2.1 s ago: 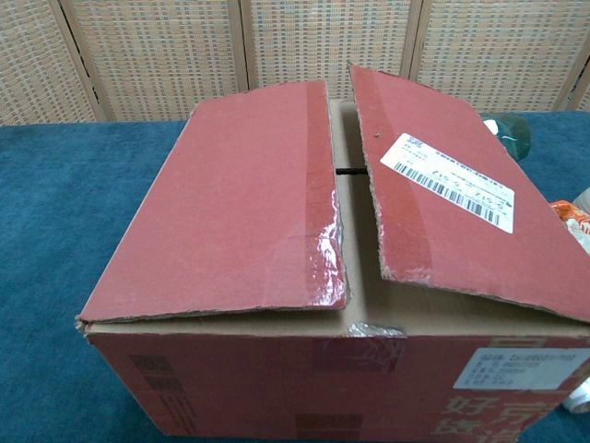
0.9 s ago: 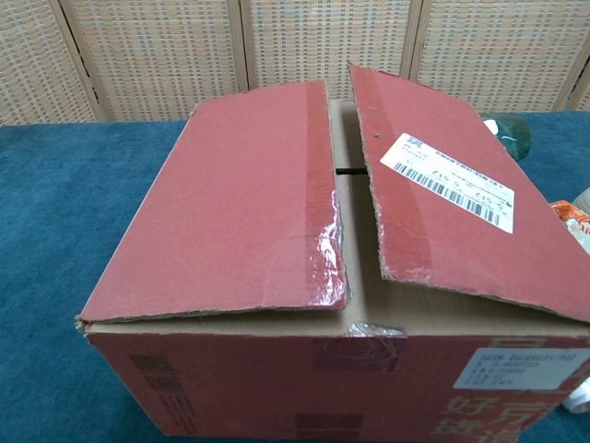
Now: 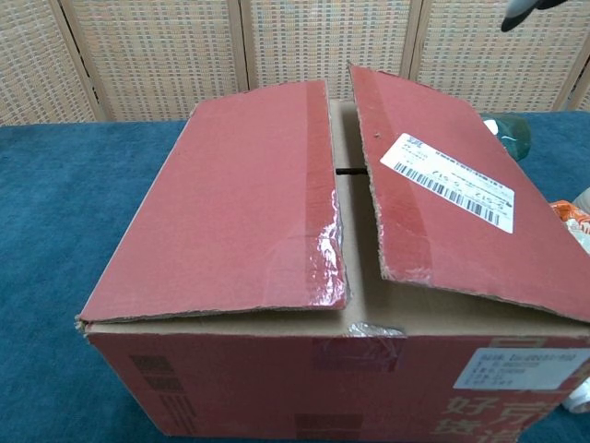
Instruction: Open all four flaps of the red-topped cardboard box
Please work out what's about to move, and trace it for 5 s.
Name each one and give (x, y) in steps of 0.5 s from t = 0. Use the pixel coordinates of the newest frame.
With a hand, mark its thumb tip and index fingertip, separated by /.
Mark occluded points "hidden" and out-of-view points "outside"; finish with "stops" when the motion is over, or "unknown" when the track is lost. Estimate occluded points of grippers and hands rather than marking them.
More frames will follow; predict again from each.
red cardboard box: (337, 258) (337, 258) (337, 258) (337, 258) (337, 258) (337, 258) (340, 255) (347, 247) (348, 246) (348, 247) (337, 261)
right robot hand: (588, 0)/(508, 17) (522, 0)/(401, 42) (426, 42)/(328, 101) (393, 66)/(308, 124) (401, 77)/(324, 137) (416, 56)/(341, 123) (453, 21)/(376, 79) (510, 3)/(431, 31) outside outside outside

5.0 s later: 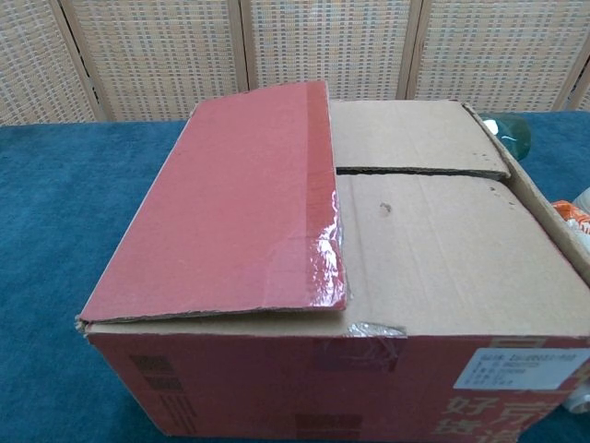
left robot hand: outside outside (15, 159)/(63, 61) (86, 116)/(191, 65) (200, 60)/(303, 91) (305, 66)/(388, 134) (322, 105)/(382, 172) (328, 107)/(359, 186) (326, 82)/(343, 169) (319, 70)/(335, 158) (303, 33)/(321, 130)

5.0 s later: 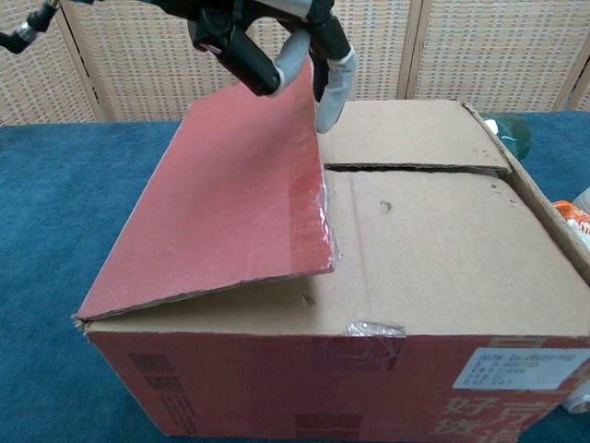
red cardboard box: (336, 259) (335, 258) (327, 251) (312, 247) (324, 266) (324, 266) (324, 266) (324, 266) (324, 266) (324, 266) (326, 258)
left robot hand: (303, 33)/(321, 130) (242, 0)/(269, 62) (138, 0)/(180, 9) (0, 0)/(40, 8) outside outside (158, 151)/(224, 36) (222, 170)/(270, 61) (251, 171)/(291, 67) (263, 174)/(294, 76) (250, 105)/(276, 25)

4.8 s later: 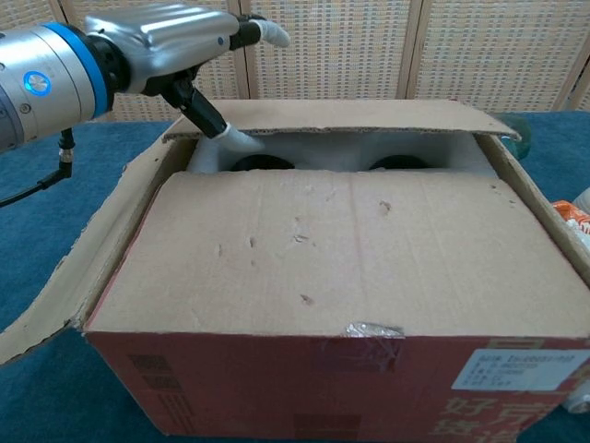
red cardboard box: (324, 266) (327, 246) (327, 246) (325, 260) (324, 266) (324, 266) (324, 266) (324, 266) (325, 267) (326, 266) (328, 257)
left robot hand: (262, 146)/(288, 42) (232, 43)/(258, 0) (213, 9)/(244, 0) (206, 3)/(238, 0) (210, 0)/(222, 6) (219, 49)/(218, 92) (228, 108)/(230, 150) (241, 146)/(237, 175) (256, 157)/(244, 181) (237, 65)/(242, 135) (212, 8)/(253, 78)

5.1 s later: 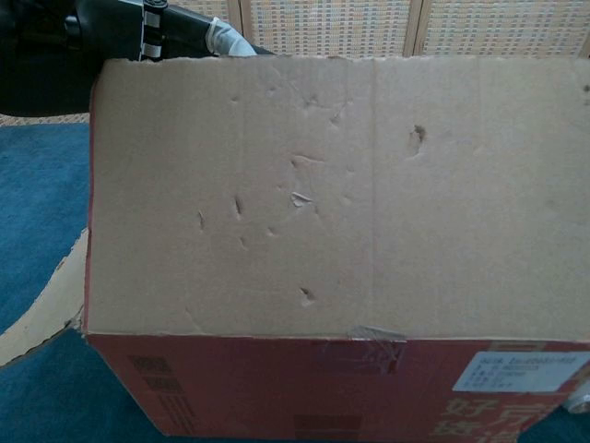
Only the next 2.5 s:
red cardboard box: (328, 255) (319, 246) (319, 277) stops
left robot hand: (207, 0)/(256, 66) (138, 0)/(221, 42) (23, 198)/(124, 143) (18, 199)/(58, 134) (0, 171)/(28, 128) outside

